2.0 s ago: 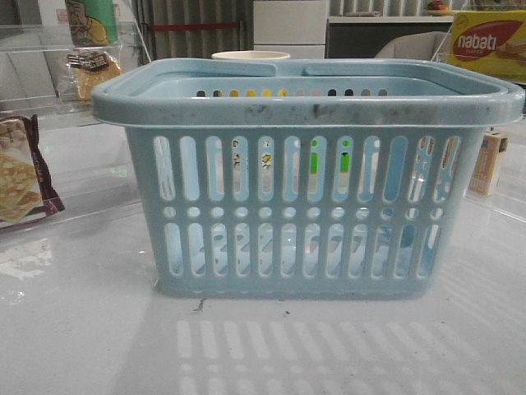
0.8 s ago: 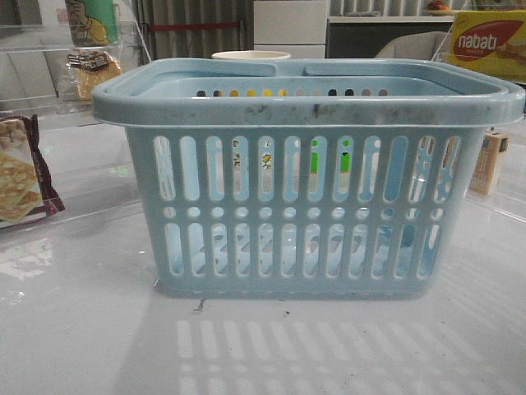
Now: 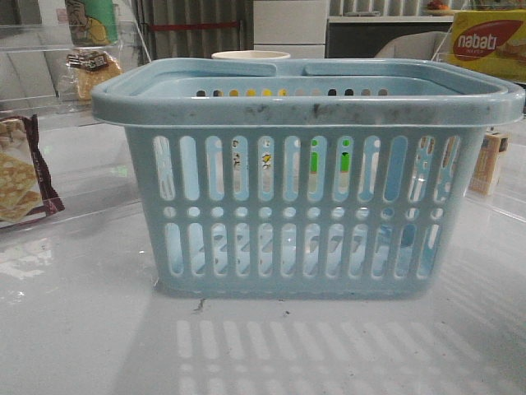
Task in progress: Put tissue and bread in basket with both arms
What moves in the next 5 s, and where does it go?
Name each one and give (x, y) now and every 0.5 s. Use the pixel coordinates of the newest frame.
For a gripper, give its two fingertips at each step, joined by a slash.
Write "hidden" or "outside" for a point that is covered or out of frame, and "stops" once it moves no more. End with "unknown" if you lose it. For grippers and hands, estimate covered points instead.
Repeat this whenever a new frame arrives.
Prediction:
black tissue pack: hidden hidden hidden hidden hidden hidden (428, 21) (335, 120) (372, 248) stops

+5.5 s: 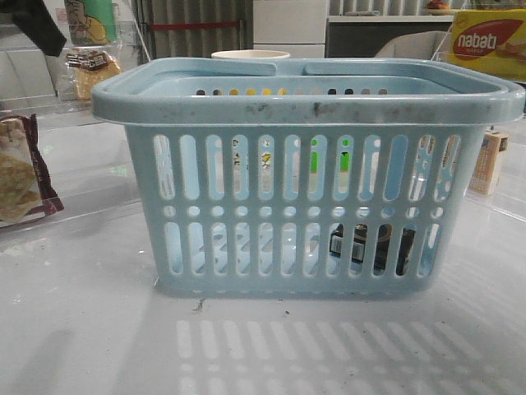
bread in clear wrapper: (91, 74) (91, 74) (95, 72) (80, 11) hidden (273, 135) (257, 225) (262, 231) stops
left gripper: (55, 55)/(64, 42) (85, 71)/(62, 66) (94, 81)/(77, 79) outside outside (282, 44)/(245, 44) outside outside outside outside outside

